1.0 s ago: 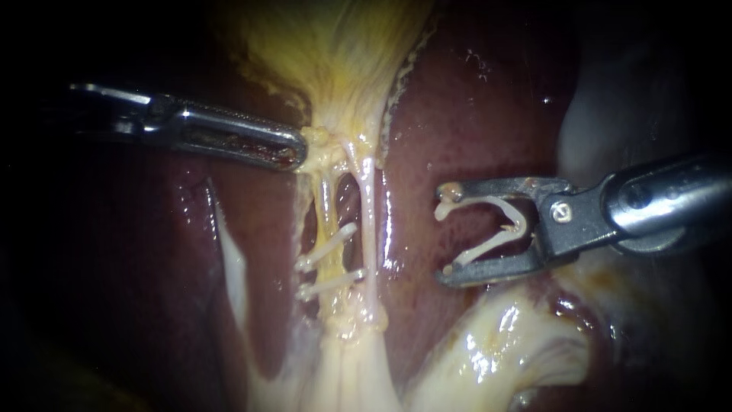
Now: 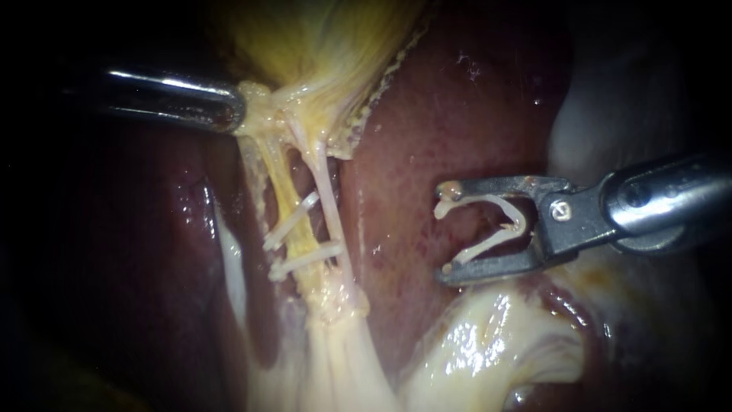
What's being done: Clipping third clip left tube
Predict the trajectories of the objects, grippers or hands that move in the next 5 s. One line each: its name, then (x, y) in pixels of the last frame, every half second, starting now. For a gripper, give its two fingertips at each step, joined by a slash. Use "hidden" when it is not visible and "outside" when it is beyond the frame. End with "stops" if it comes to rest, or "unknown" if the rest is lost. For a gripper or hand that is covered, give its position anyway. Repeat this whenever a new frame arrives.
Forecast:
white surgical clip: (484, 227) (446, 221) (408, 216) (380, 208) (371, 201) (368, 206) (360, 206) (350, 209) (349, 200) (333, 201) (305, 209)
yellow gallbladder: (313, 56) (318, 58) (322, 60) (324, 62) stops
left gripper: (245, 105)/(242, 116) (252, 112)/(249, 121) (258, 118)/(255, 127) (263, 121)/(260, 130) (264, 122)/(261, 131) (264, 122)/(261, 132) (265, 124)/(262, 133) (268, 127)/(264, 136) stops
right gripper: (438, 189)/(438, 276) (404, 186)/(397, 269) (370, 183)/(356, 261) (345, 176)/(328, 250) (338, 169)/(322, 241) (334, 174)/(319, 247) (326, 174)/(311, 246) (318, 180)/(304, 248) (317, 174)/(304, 236) (307, 185)/(289, 235) (280, 196)/(262, 239)

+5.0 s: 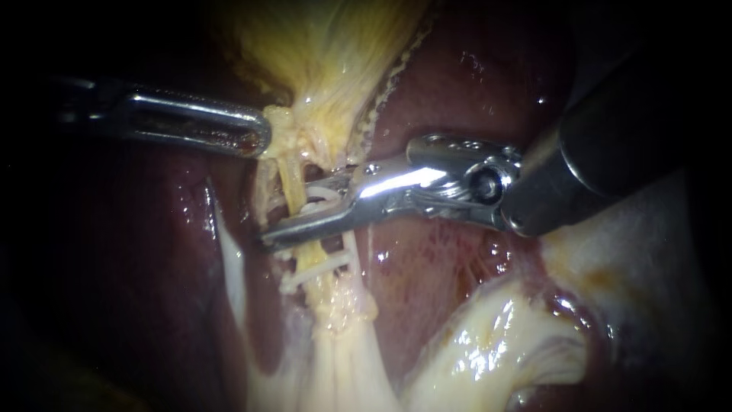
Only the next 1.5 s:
white surgical clip: (305, 209) (294, 192) (296, 178) (297, 164)
right gripper: (280, 196)/(262, 239) (256, 180)/(247, 219) (255, 174)/(249, 200) (254, 168)/(250, 182)

